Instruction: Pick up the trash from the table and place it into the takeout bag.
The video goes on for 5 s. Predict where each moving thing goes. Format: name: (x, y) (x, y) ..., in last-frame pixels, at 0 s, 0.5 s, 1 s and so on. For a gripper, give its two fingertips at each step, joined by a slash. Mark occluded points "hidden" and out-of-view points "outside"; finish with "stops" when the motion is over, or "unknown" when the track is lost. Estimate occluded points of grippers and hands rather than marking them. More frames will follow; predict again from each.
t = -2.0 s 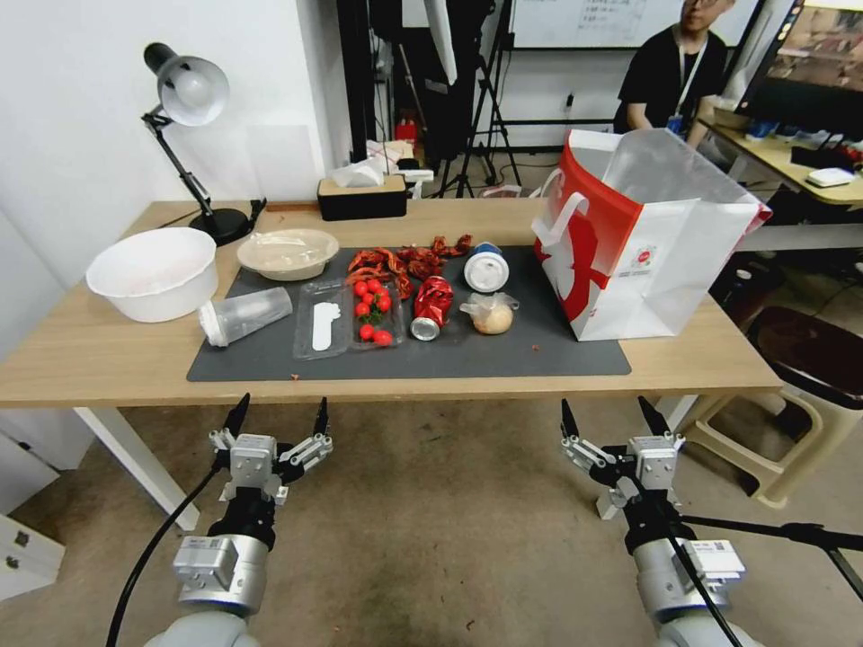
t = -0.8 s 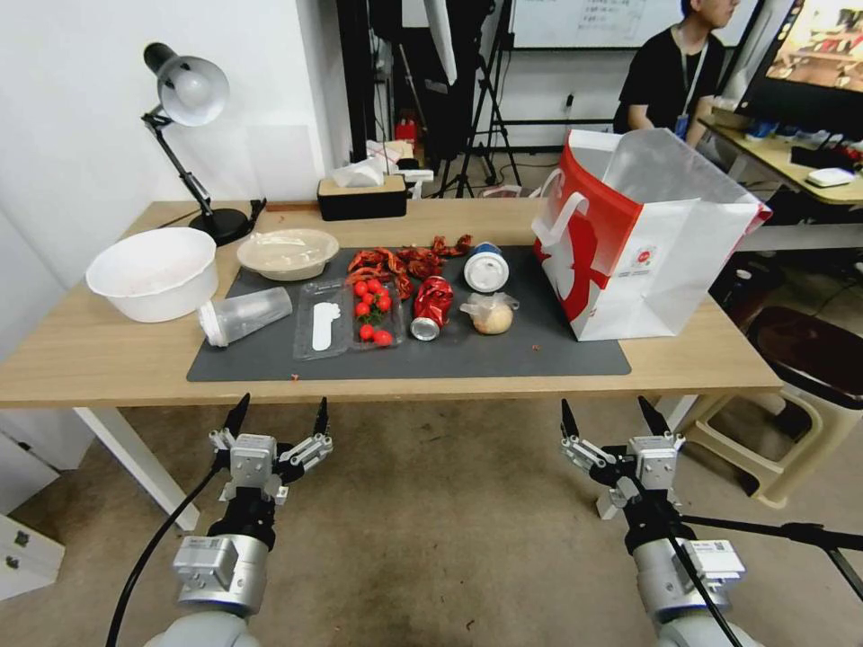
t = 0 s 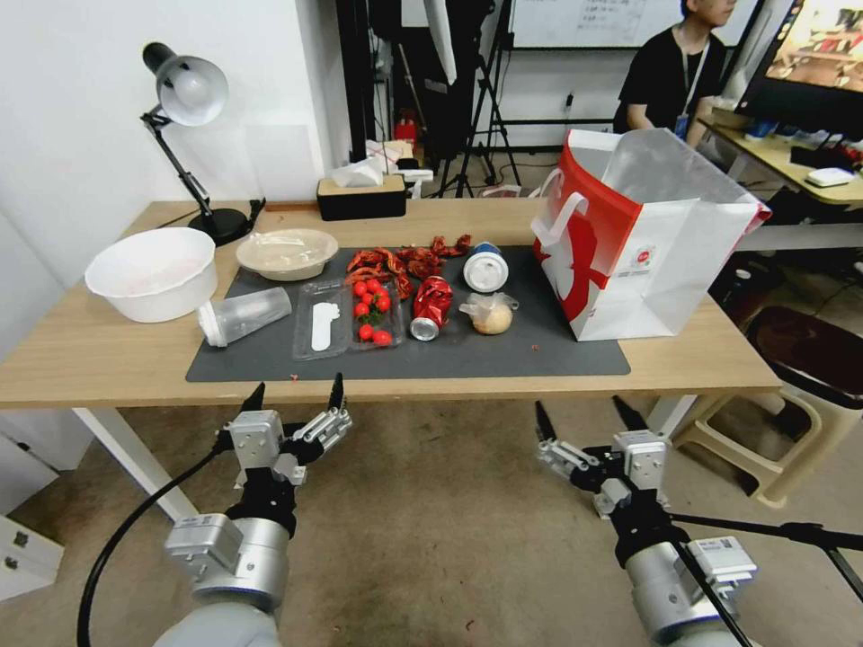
robot's left gripper: (265, 384)/(338, 375) (272, 389)/(345, 381) (272, 389)/(345, 381) (272, 390)/(345, 383) (274, 393)/(346, 386) (274, 396)/(345, 392) (261, 404)/(333, 397) (261, 409)/(332, 402) (257, 410)/(328, 402) (253, 409)/(324, 401) (250, 408)/(322, 400)
robot's right gripper: (625, 394)/(549, 399) (605, 406)/(532, 412) (605, 407)/(532, 413) (605, 407)/(533, 414) (605, 404)/(533, 411) (594, 345)/(530, 348) (549, 305)/(495, 311) (531, 299)/(479, 300) (520, 306)/(471, 304) (512, 316)/(469, 313) (505, 315)/(482, 313)

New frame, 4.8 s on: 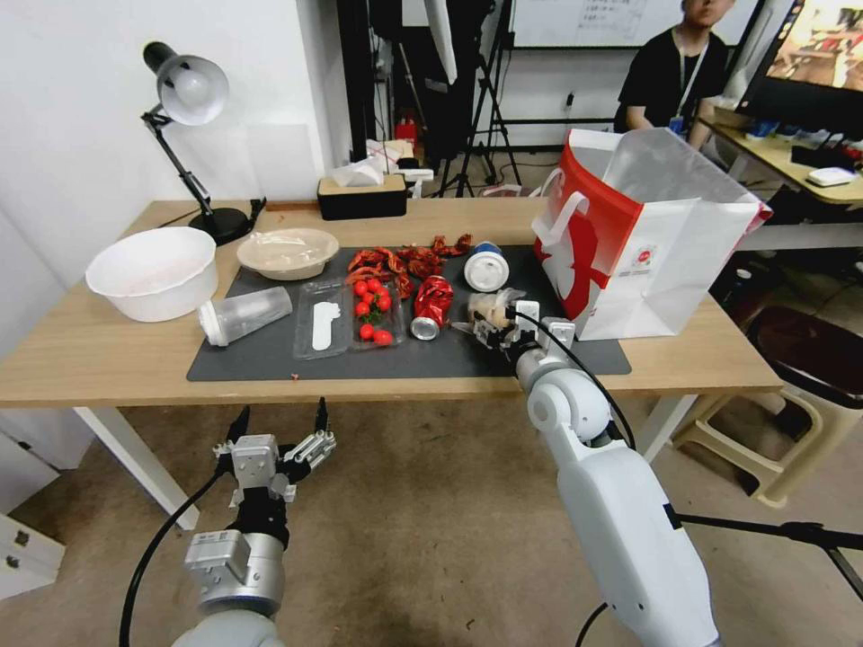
bun in clear plastic bag: (495, 309) (504, 285) (559, 202) (648, 110) (667, 150) hidden hidden hidden hidden hidden hidden
robot's left gripper: (252, 409)/(323, 400) (248, 409)/(320, 400) (239, 406)/(313, 396) (234, 406)/(309, 394) (233, 406)/(308, 395) (231, 407)/(306, 393) (228, 404)/(305, 391) (230, 403)/(307, 391) (233, 406)/(309, 395) (234, 410)/(310, 399) (239, 413)/(314, 404)
robot's right gripper: (508, 317)/(477, 314) (503, 312)/(496, 311) (540, 223)/(536, 224) (644, 103)/(640, 103) (686, 141)/(665, 138) (713, 152)/(652, 143) (717, 148)/(647, 140) (675, 140)/(603, 150) (633, 263)/(567, 278) (611, 347)/(549, 358) (598, 388)/(539, 398)

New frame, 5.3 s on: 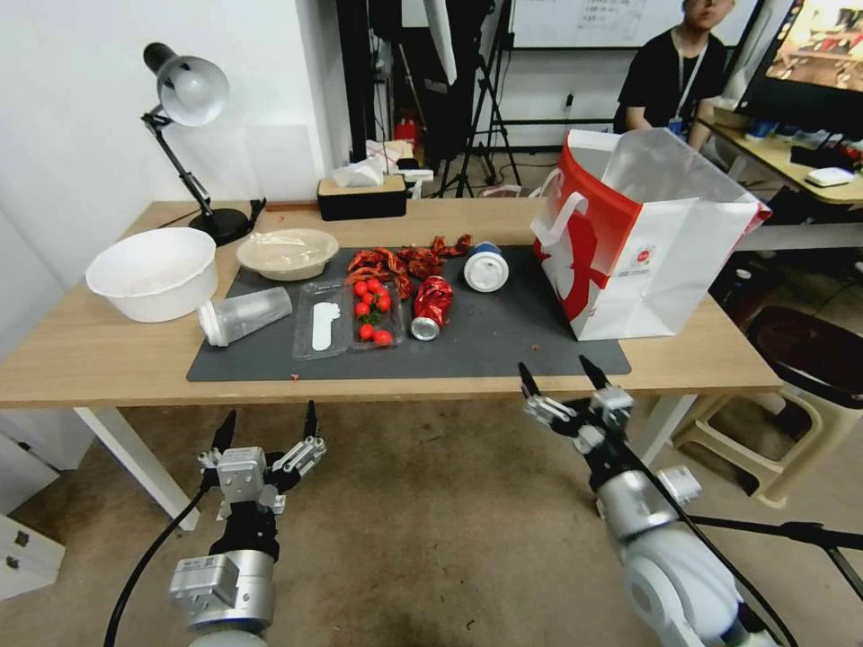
crushed red soda can: (430, 307) (430, 307) (430, 307) (430, 307) (430, 307) (430, 307) (436, 299) (473, 233) (561, 141) (669, 117) hidden
robot's left gripper: (238, 413)/(312, 404) (226, 412)/(302, 401) (218, 416)/(294, 404) (220, 421)/(295, 408) (219, 418)/(294, 407) (219, 418)/(293, 407) (225, 416)/(298, 406) stops
robot's right gripper: (580, 359)/(522, 368) (528, 302)/(472, 303) (476, 275)/(422, 272) (465, 296)/(413, 293) (459, 303)/(408, 300) (459, 310)/(409, 306) (451, 312)/(422, 308) (467, 268)/(445, 268) (606, 106)/(577, 105) (680, 134)/(646, 130) (689, 155)/(623, 147)

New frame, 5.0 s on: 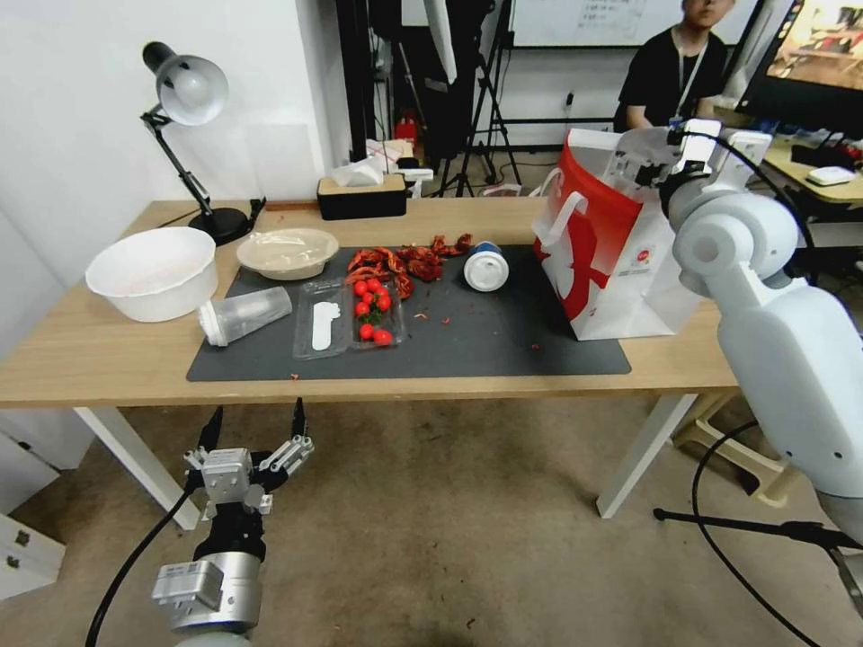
robot's left gripper: (225, 410)/(301, 401) (226, 410)/(302, 401) (232, 412)/(307, 403) (232, 415)/(307, 407) (232, 416)/(307, 408) (245, 423)/(316, 416) (227, 421)/(301, 413) stops
robot's right gripper: (689, 155)/(623, 147) (665, 125)/(593, 124) (653, 204)/(576, 217) (628, 281)/(558, 291) (614, 328)/(547, 336) (590, 394)/(529, 401) (551, 304)/(493, 307) (518, 243)/(463, 242) (525, 234)/(473, 233) (526, 239)/(475, 239) (518, 244)/(469, 243)

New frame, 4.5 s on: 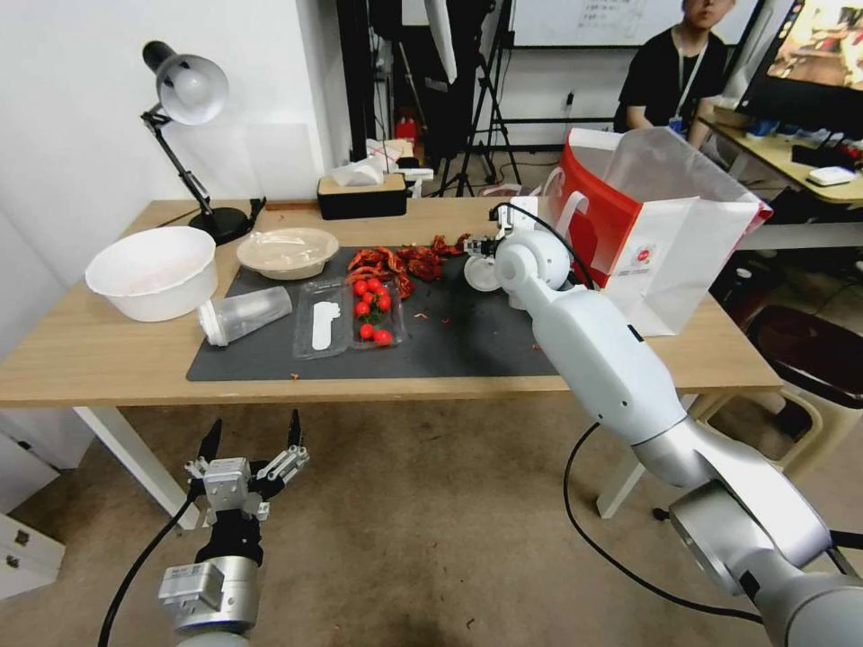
blue paper cup with white lid: (485, 266) (487, 265) (488, 264) (492, 264) (494, 264) (496, 259) (500, 247) (554, 187) (608, 127) (656, 96) (680, 102)
robot's right gripper: (526, 239)/(475, 239) (518, 244)/(469, 243) (519, 252)/(471, 250) (521, 263)/(473, 261) (520, 267)/(473, 265) (514, 265)/(483, 264) (518, 249)/(486, 252) (505, 250)/(469, 256) (575, 166)/(529, 171) (703, 105)/(653, 102) (723, 121)/(649, 116)

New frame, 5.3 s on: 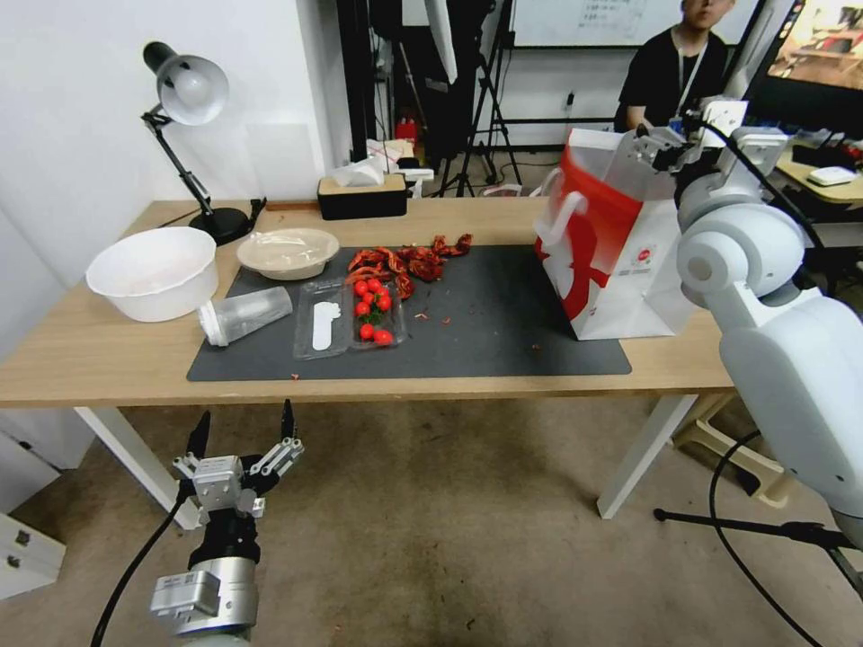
robot's left gripper: (212, 414)/(289, 402) (213, 412)/(290, 401) (215, 410)/(292, 400) (221, 406)/(296, 397) (214, 383)/(288, 375) (228, 336)/(296, 352) (223, 284)/(271, 324) (197, 283)/(233, 326) (195, 293)/(226, 334) (205, 296)/(234, 335) (216, 302)/(243, 340)
robot's right gripper: (723, 125)/(644, 123) (690, 123)/(614, 119) (676, 176)/(602, 183) (653, 334)/(588, 341) (601, 395)/(541, 403) (595, 401)/(534, 411) (593, 404)/(533, 414) (584, 395)/(525, 406) stops

